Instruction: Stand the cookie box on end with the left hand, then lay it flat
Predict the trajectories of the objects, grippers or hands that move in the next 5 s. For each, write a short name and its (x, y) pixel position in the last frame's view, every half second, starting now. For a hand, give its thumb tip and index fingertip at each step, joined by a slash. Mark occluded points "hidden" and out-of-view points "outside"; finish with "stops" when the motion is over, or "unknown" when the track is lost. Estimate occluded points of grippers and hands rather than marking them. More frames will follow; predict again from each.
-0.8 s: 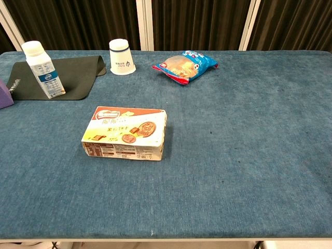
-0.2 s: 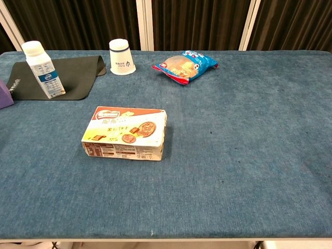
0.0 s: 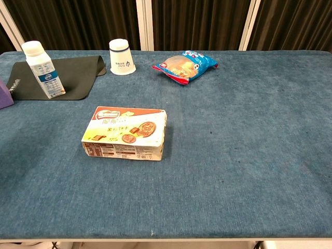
cookie box: (125, 133) (125, 133) (125, 133) (125, 133) (125, 131) (145, 112) (169, 90) (179, 84) (167, 87) stops
left robot hand: outside (81, 101)/(117, 23) (111, 136)/(149, 75) (130, 156)/(167, 107) (133, 153)/(163, 109) (157, 128)/(173, 80) (180, 98)/(179, 54) (187, 89)/(177, 49) (169, 99)/(168, 50) (153, 94)/(163, 35) (151, 91)/(172, 36)

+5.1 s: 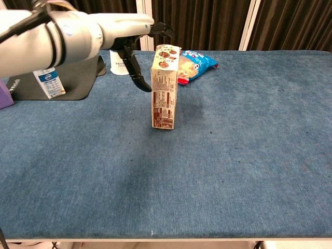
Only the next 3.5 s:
cookie box: (165, 87) (165, 87) (165, 89) (192, 74) (192, 84) (180, 102) (177, 106) (176, 106)
left robot hand: (150, 91)/(173, 36) (159, 88)/(182, 36) (164, 93)/(174, 48) (185, 72)/(179, 34) (185, 89)/(176, 49) (167, 108)/(168, 64) (145, 106)/(149, 55) outside

